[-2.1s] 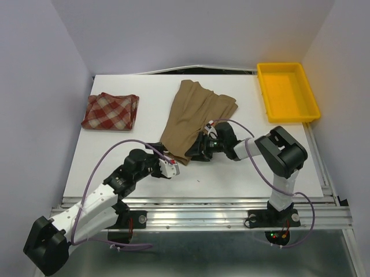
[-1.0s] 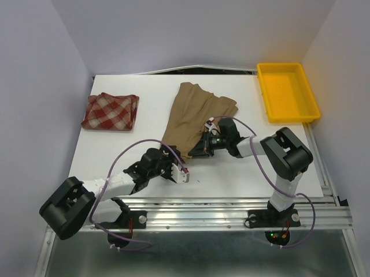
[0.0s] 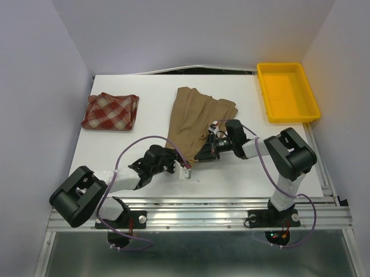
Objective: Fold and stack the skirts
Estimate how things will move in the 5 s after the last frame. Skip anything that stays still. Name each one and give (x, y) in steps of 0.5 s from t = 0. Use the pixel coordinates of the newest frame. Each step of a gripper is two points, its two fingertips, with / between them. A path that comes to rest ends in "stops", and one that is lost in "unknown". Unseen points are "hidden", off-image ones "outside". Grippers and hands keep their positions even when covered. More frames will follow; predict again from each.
brown skirt: (198, 125) (200, 130) (202, 139) (202, 149) (198, 165) (195, 168) (194, 165) (194, 165) (194, 164) (188, 155) (175, 128)
robot's left gripper: (178, 150)/(177, 157) (184, 160)/(184, 160) (190, 174)/(190, 174) (195, 179)/(195, 179) (195, 161)/(195, 161) (190, 155)/(190, 155) (188, 148)/(188, 152) (178, 116)/(182, 128) (181, 153)/(184, 156) (177, 145)/(178, 145) (157, 118)/(167, 121)
robot's right gripper: (194, 159)/(194, 159) (202, 139)/(207, 141) (209, 115)/(216, 114) (197, 126)/(201, 125) (192, 149)/(192, 149) (191, 154)/(191, 154) (190, 151)/(191, 151) (205, 116)/(210, 114) (201, 153)/(204, 150) (200, 161)/(203, 160) (184, 129)/(192, 128)

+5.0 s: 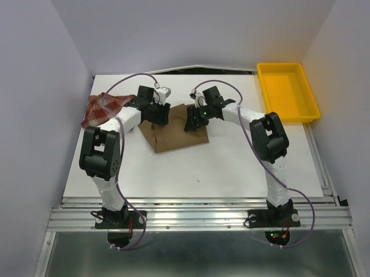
brown skirt: (175, 128) (175, 128) (175, 127) (176, 127) (178, 120) (169, 109) (156, 102) (148, 87) (133, 83) (110, 94) (116, 112)
robot's left gripper: (159, 119)/(168, 123) (145, 132)/(159, 132) (150, 153)/(162, 147) (157, 144)/(163, 141) (161, 133)/(163, 133) (149, 118)/(151, 118) (135, 105)/(137, 106) (125, 89)/(127, 90) (107, 83)/(109, 84) (84, 97)/(86, 97) (89, 119)/(92, 119)
robot's right gripper: (184, 130)/(191, 128) (195, 119)/(210, 121) (202, 133)/(213, 138) (194, 134)/(201, 138) (190, 134)/(190, 134) (185, 119)/(185, 119) (169, 107)/(169, 107) (159, 91)/(159, 91) (145, 86)/(145, 86) (124, 104)/(125, 104) (131, 123)/(133, 121)

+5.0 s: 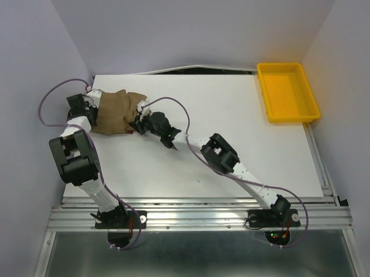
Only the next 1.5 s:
robot's left gripper: (89, 119)/(92, 120) (68, 98)/(86, 104) (70, 73)/(93, 81) (151, 115)/(166, 122)
robot's right gripper: (131, 122)/(132, 121) (132, 118)/(145, 108) (198, 89)/(215, 84) (223, 135)/(239, 132)

